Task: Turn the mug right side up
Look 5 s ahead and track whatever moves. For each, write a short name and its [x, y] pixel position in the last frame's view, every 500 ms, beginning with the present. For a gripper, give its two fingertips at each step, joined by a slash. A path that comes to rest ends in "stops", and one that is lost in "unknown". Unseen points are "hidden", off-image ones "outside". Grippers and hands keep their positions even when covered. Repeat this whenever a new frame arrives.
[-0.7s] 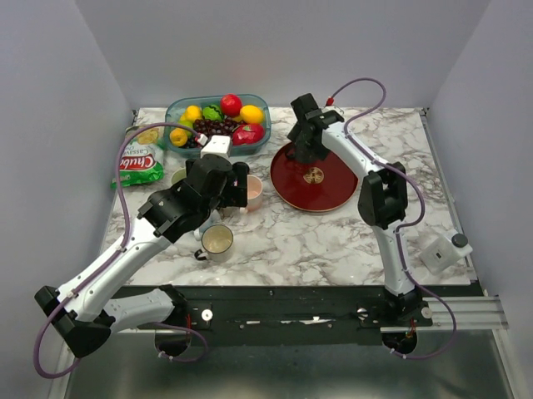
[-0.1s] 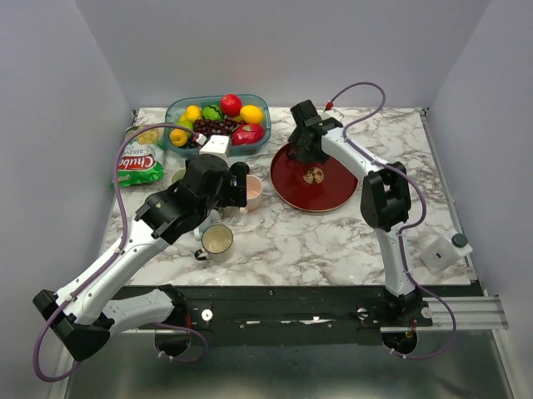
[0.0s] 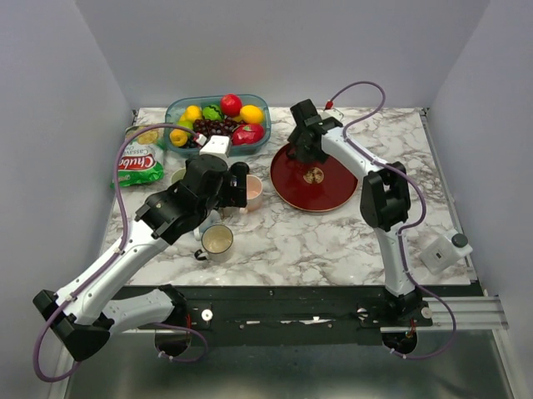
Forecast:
dark grey-green mug: hidden hidden hidden hidden hidden hidden hidden [302, 78] [288, 52] [288, 48] [282, 83]
robot's left gripper: [215, 185]/[245, 189] [215, 184]/[245, 188] [217, 183]/[247, 187] [217, 182]/[247, 186] [215, 182]/[245, 186] [215, 183]/[245, 186] [217, 181]/[247, 184] [245, 134]/[272, 140] [276, 91]/[293, 102] [291, 83]/[293, 85] [291, 84]/[293, 85]
robot's right gripper: [298, 143]/[319, 157] [303, 144]/[322, 159] [313, 156]/[335, 166] [307, 150]/[328, 158] [314, 157]/[325, 160] [322, 157]/[322, 157] [321, 153]/[322, 154] [305, 92]/[306, 92] [292, 74]/[293, 74] [294, 76]/[294, 76] [294, 80]/[294, 77]

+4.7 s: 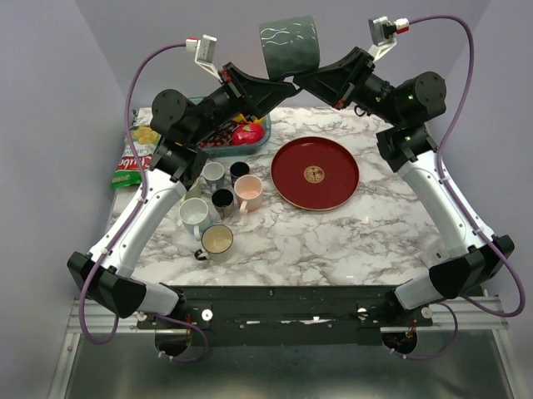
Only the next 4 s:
dark grey-green mug: [290, 48] [277, 107] [264, 165] [252, 218] [256, 220] [260, 223] stops
robot's left gripper: [291, 83]/[293, 84] [289, 89]/[291, 90] [256, 147]/[260, 148] [242, 227]/[246, 229] [249, 224]/[253, 225] [251, 234]/[254, 235] [243, 228]/[265, 237] [227, 178]/[258, 184] [219, 168]/[251, 173]
robot's right gripper: [294, 77]/[294, 77] [294, 87]/[301, 81] [311, 96]/[333, 103] [311, 108]/[335, 117] [307, 119]/[331, 128] [308, 125]/[332, 134] [309, 126]/[333, 136] [317, 144]/[341, 153] [336, 137]/[361, 145]

